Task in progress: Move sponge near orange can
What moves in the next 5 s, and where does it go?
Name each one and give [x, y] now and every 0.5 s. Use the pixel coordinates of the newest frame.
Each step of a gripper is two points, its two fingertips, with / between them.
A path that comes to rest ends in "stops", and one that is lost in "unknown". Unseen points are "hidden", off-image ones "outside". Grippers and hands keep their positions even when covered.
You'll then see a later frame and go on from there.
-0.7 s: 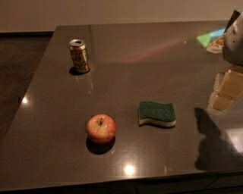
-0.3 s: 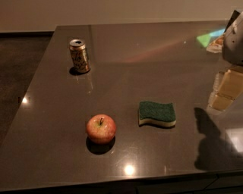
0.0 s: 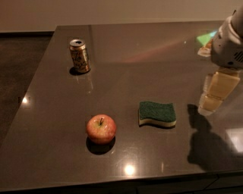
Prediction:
green and yellow sponge: [157, 114] [157, 114] [157, 114] [157, 114] [157, 114] [156, 112] [156, 111] [151, 105] [147, 100] [132, 89] [120, 81]
robot gripper: [204, 113]/[200, 53] [190, 124]/[186, 68] [181, 129]/[176, 75] [174, 132]/[168, 79] [167, 135]/[160, 83] [164, 127]/[159, 90] [162, 119]/[157, 97] [157, 112]/[153, 92] [152, 105]/[148, 87] [137, 94]/[134, 77] [123, 86]/[123, 70]

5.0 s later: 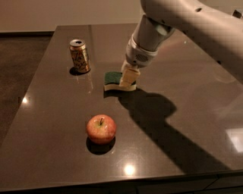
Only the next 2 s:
green and yellow sponge: [120, 81] [113, 78] [106, 75] [101, 74] [103, 78]
robot gripper: [123, 86]/[123, 70] [116, 83]/[116, 67] [108, 79]/[110, 65] [103, 79]/[105, 61] [102, 85]/[106, 55]

